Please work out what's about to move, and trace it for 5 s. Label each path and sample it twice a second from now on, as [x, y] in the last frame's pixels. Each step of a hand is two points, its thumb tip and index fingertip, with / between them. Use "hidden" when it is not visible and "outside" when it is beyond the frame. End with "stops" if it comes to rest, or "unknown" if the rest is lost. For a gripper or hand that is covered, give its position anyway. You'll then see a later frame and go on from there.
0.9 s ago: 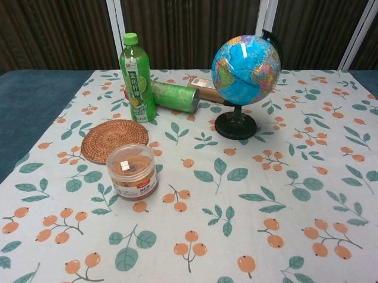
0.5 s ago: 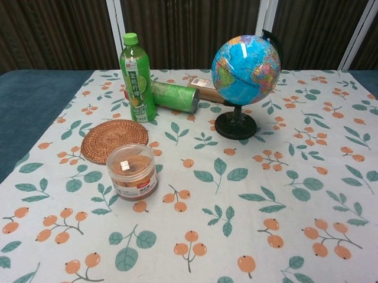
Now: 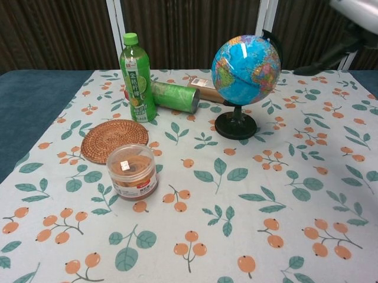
silver robot hand: [295, 72]/[285, 0] [256, 73]/[246, 0] [264, 74]/[256, 2] [283, 77]/[277, 9] [286, 83]/[271, 7] [249, 79]/[235, 3] [248, 78]/[235, 5] [260, 77]/[248, 6] [272, 81]/[260, 16] [278, 82]/[269, 21] [298, 101]/[285, 35]

